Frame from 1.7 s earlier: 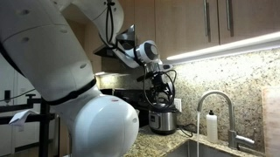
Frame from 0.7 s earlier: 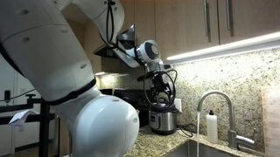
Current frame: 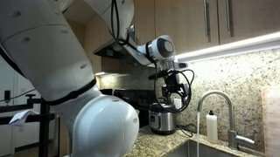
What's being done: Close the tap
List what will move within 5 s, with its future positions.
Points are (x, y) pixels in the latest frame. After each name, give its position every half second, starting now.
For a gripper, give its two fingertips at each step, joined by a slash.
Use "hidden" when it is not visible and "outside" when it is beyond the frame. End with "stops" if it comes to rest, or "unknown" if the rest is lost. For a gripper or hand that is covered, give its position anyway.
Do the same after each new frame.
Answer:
gripper: (184, 105)/(171, 105) (201, 109)/(185, 107) (223, 112)/(201, 110) (244, 124)/(218, 119) (252, 136)/(225, 129) (255, 137)/(227, 130) (257, 152)/(231, 143) (252, 142)/(230, 136) (256, 142)/(234, 135) (257, 142)/(235, 135) (259, 142)/(242, 136)

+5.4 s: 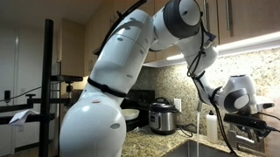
gripper: (259, 141)/(250, 139) (253, 140)/(253, 140) (255, 140)/(254, 139) (259, 135)/(258, 135) (258, 129)/(257, 129) (258, 128)/(257, 128) (257, 128)/(256, 128) (255, 127)/(254, 126) (255, 126)/(254, 126) (256, 124)/(255, 124) (256, 131)/(255, 131)

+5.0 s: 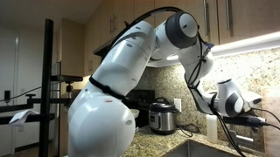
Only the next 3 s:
gripper: (256, 131)/(255, 131) (244, 136)/(243, 136) (233, 139)/(231, 139) (216, 131)/(215, 131) (214, 130)/(213, 130) (214, 126)/(211, 126) (215, 126)/(208, 125)

